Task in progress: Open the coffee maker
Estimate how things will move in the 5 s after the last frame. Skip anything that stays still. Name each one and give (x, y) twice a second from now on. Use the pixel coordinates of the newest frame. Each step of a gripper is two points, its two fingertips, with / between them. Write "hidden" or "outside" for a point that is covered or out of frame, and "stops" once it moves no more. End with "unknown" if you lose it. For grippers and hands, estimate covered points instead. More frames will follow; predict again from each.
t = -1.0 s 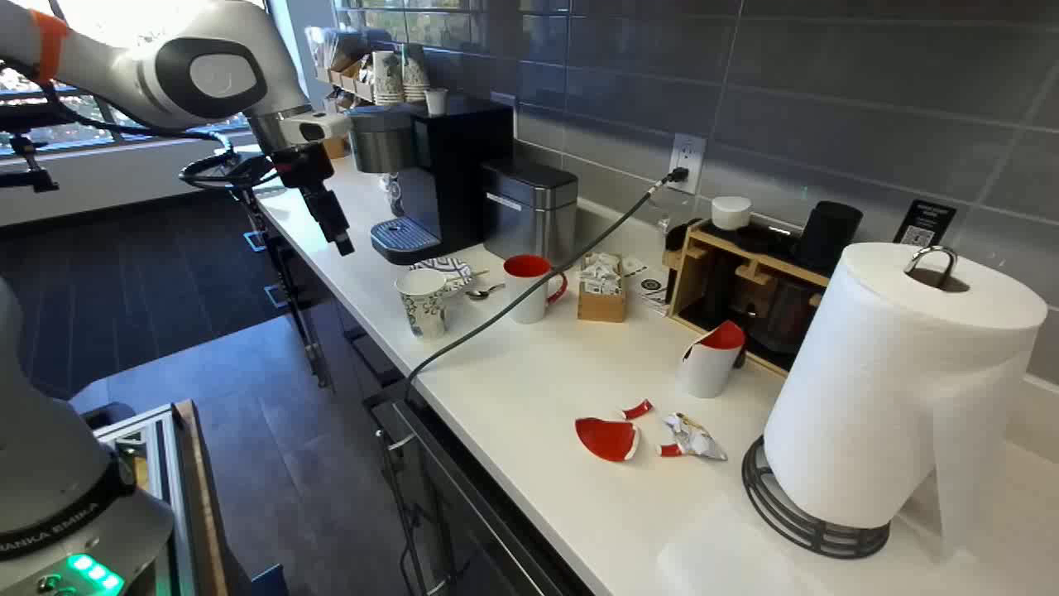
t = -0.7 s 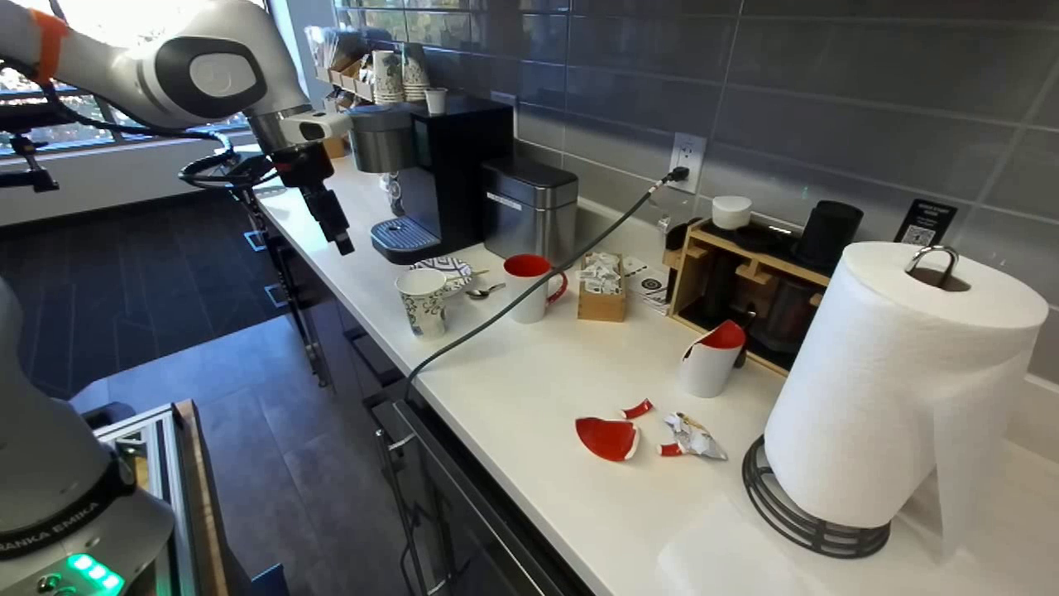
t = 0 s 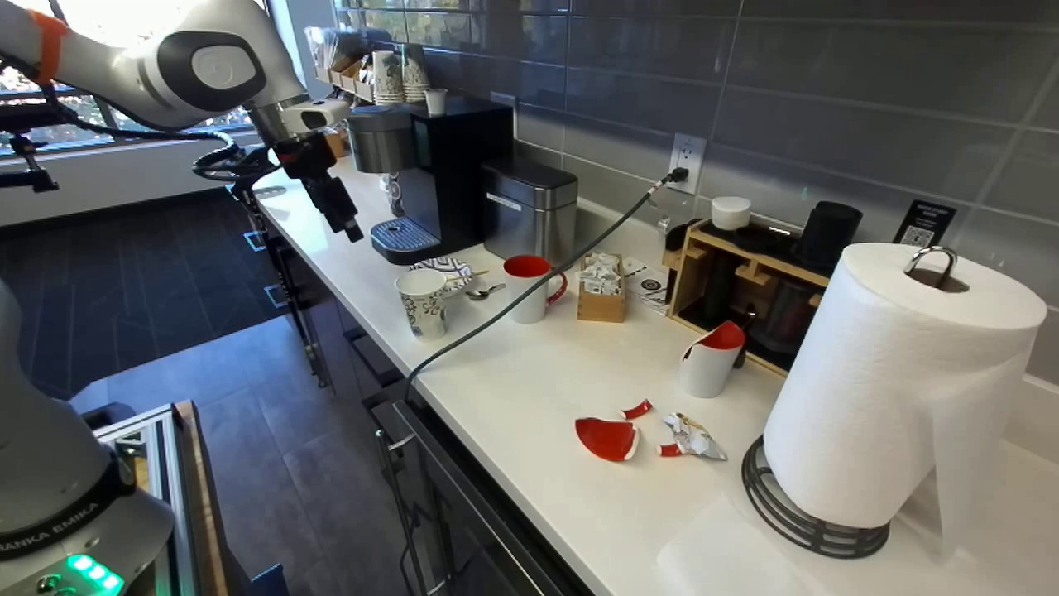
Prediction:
gripper: (358, 240)/(342, 232) (368, 173)/(341, 182) (358, 150)/(324, 167) (356, 131)/(323, 154) (332, 114)/(303, 145) (326, 106)/(305, 143) (330, 101)/(312, 139) (340, 78)/(328, 120) (332, 74)/(324, 115) (344, 78)/(335, 119) (352, 76)/(345, 117)

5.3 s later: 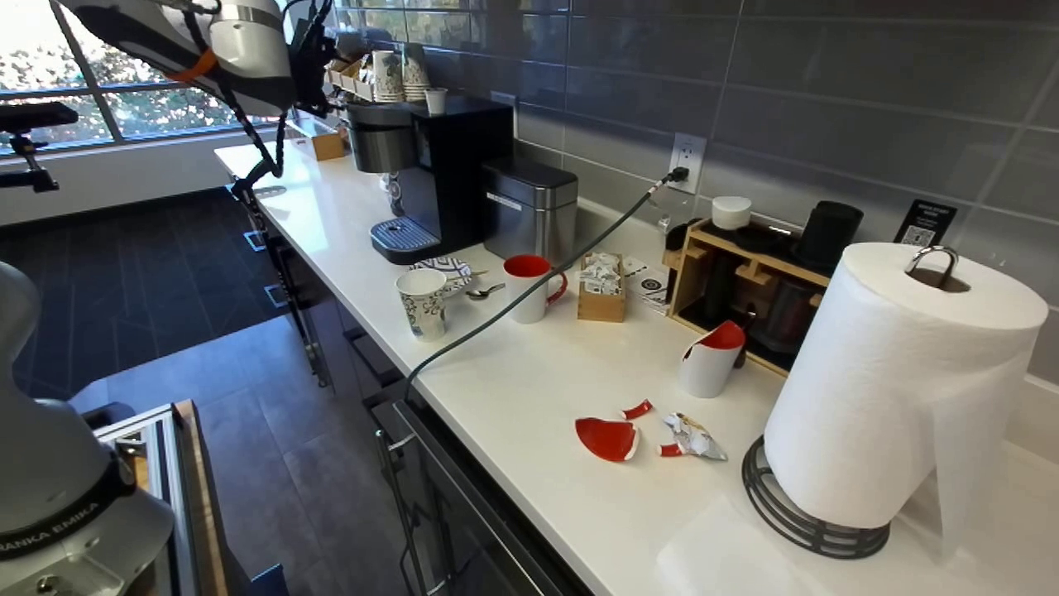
coffee maker lid: (381, 111) (381, 112) (381, 112) (381, 113) (381, 113) (381, 113) (381, 113) (381, 113) (381, 113) (382, 108) (399, 84)
gripper: (346, 65)/(341, 107) (334, 28)/(339, 76) (310, 47)/(311, 93) (307, 65)/(302, 109) (320, 72)/(314, 115) (342, 79)/(337, 122) (344, 71)/(342, 115) (349, 77)/(345, 120) (353, 76)/(350, 119) (350, 57)/(349, 102) (355, 22)/(359, 70)

